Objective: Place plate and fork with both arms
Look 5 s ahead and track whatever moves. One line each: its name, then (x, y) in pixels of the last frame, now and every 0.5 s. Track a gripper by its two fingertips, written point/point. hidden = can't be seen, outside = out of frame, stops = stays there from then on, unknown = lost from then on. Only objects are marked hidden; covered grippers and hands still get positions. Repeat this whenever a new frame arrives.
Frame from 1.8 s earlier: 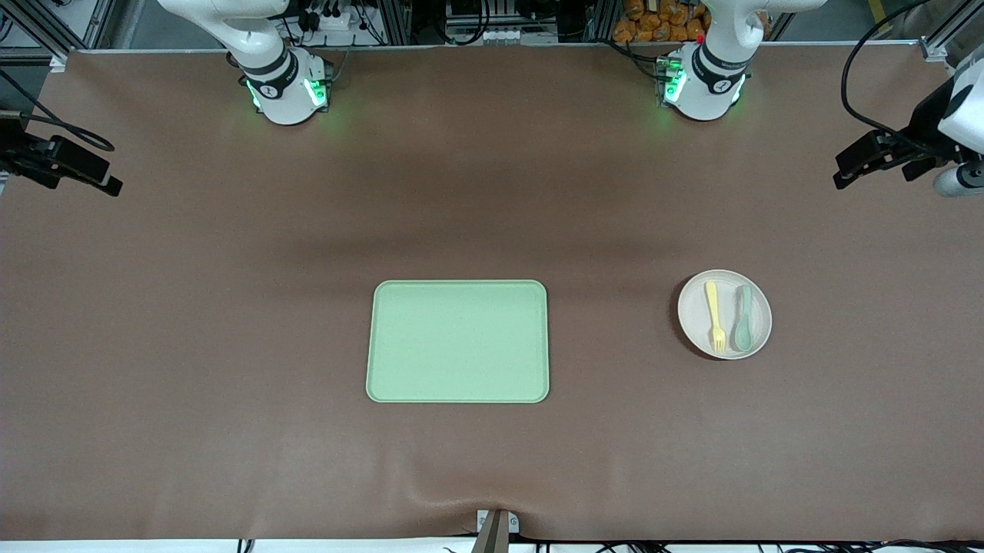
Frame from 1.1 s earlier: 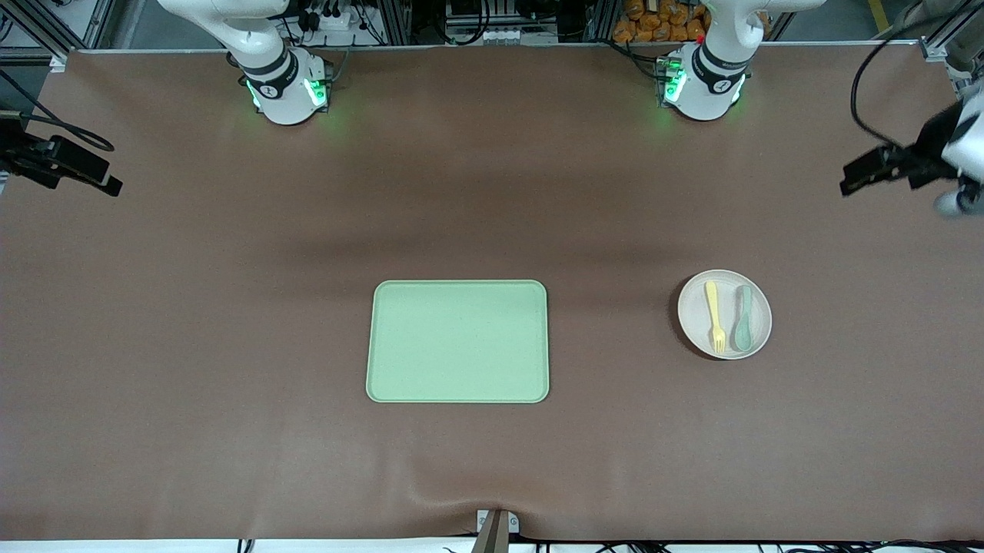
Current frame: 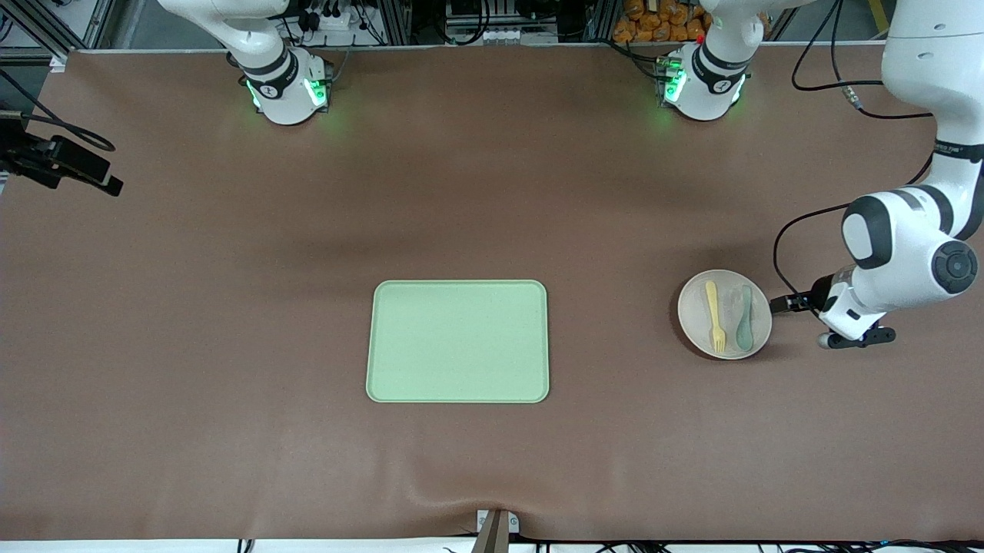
beige round plate: (724, 315) (724, 315) (726, 321) (729, 326) (713, 335) (612, 340) (535, 347) (502, 343) (495, 341) stops
yellow fork: (715, 316) (715, 316) (719, 325) (723, 330) (705, 340) (607, 343) (530, 350) (498, 346) (491, 344) stops
pale green spoon: (744, 320) (744, 320) (747, 324) (750, 327) (735, 337) (637, 344) (558, 349) (524, 345) (517, 342) stops
robot's left gripper: (772, 309)/(802, 305) (761, 318)/(785, 315) (762, 318)/(768, 317) (766, 320)/(769, 320) (759, 330)/(760, 330) (664, 339)/(665, 339) (576, 344)/(578, 344) (540, 336)/(541, 336) (527, 334)/(538, 334) (575, 330)/(621, 330) (752, 252)/(812, 239)
robot's right gripper: (60, 183)/(117, 189) (60, 182)/(117, 189) (60, 182)/(117, 189) (60, 182)/(117, 189) (60, 182)/(117, 188) (59, 182)/(116, 189) (59, 182)/(116, 189) (60, 185)/(117, 192) (76, 193)/(133, 198) (102, 206)/(158, 211) (193, 260)/(248, 257)

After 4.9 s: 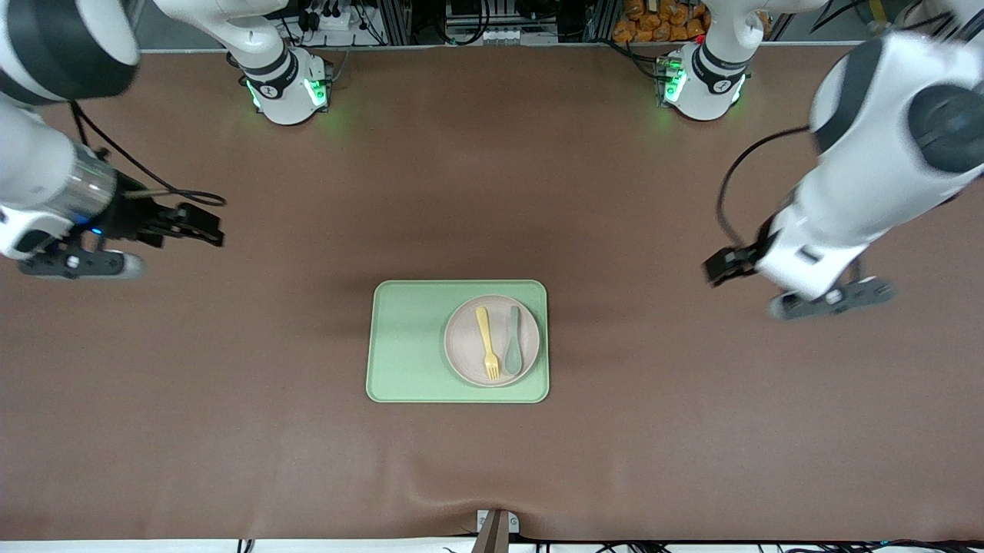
yellow fork: (487, 343) (487, 343) (487, 343) (487, 343) (487, 343) (487, 343) (487, 343) (486, 345) (485, 346) (470, 349) (445, 351)
robot's left gripper: (714, 280)/(772, 270) (810, 219)/(873, 202) (840, 211)/(902, 198) (842, 211)/(903, 197) (841, 208)/(902, 194) (841, 208)/(902, 194) (838, 208)/(899, 195) (833, 209)/(894, 196) stops
robot's right gripper: (165, 243)/(221, 241) (252, 298)/(304, 293) (332, 336)/(382, 334) (388, 347)/(435, 345) (443, 343)/(476, 340) (465, 332)/(488, 329) (465, 331)/(485, 328) (471, 328)/(489, 325) (474, 329)/(484, 328) (472, 328)/(482, 328) (415, 345)/(426, 345)

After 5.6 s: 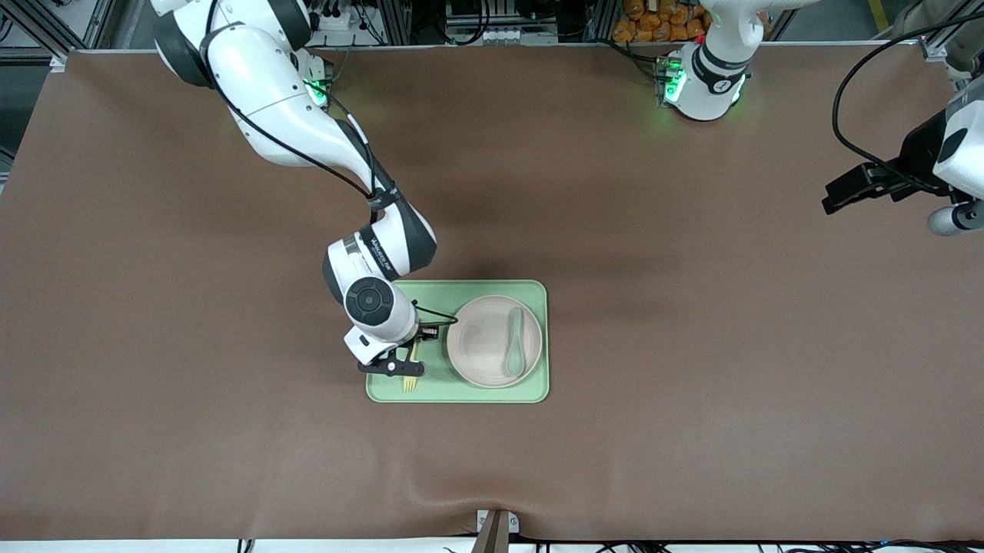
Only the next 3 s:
robot's right gripper: (407, 337)/(416, 338) (384, 328)/(417, 331) (279, 337)/(328, 342) (137, 305)/(192, 306) (92, 215)/(149, 215) (88, 198)/(146, 198) (73, 229)/(132, 230)

